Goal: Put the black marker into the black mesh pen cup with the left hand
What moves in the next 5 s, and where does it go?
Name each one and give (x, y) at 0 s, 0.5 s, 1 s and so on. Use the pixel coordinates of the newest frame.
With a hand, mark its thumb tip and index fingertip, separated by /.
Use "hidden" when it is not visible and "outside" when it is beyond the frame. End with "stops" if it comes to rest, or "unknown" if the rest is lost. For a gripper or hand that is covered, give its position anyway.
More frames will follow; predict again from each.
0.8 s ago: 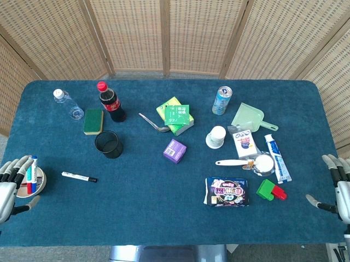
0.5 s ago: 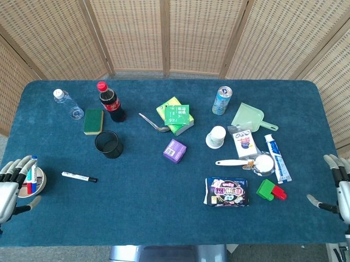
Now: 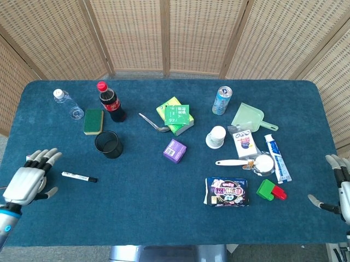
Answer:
black-capped white marker: (79, 177) (79, 177) (79, 177) (79, 177) (79, 178) (79, 178) (84, 174) (87, 162) (85, 145) (93, 142) (105, 145)
left hand: (57, 188)/(61, 154) (73, 186)/(79, 164) (80, 186)/(86, 169) (84, 186)/(90, 171) (86, 186)/(92, 173) (88, 184)/(93, 174) (90, 179)/(92, 171) (87, 166)/(87, 160) (83, 150)/(82, 144) (89, 143)/(89, 134) (89, 147)/(90, 126)
right hand: (308, 195)/(326, 156) (311, 195)/(331, 155) (313, 194)/(334, 155) (314, 194)/(335, 154) (315, 194)/(337, 154) (316, 194)/(338, 154) (315, 194)/(338, 155) (314, 194)/(336, 155) stops

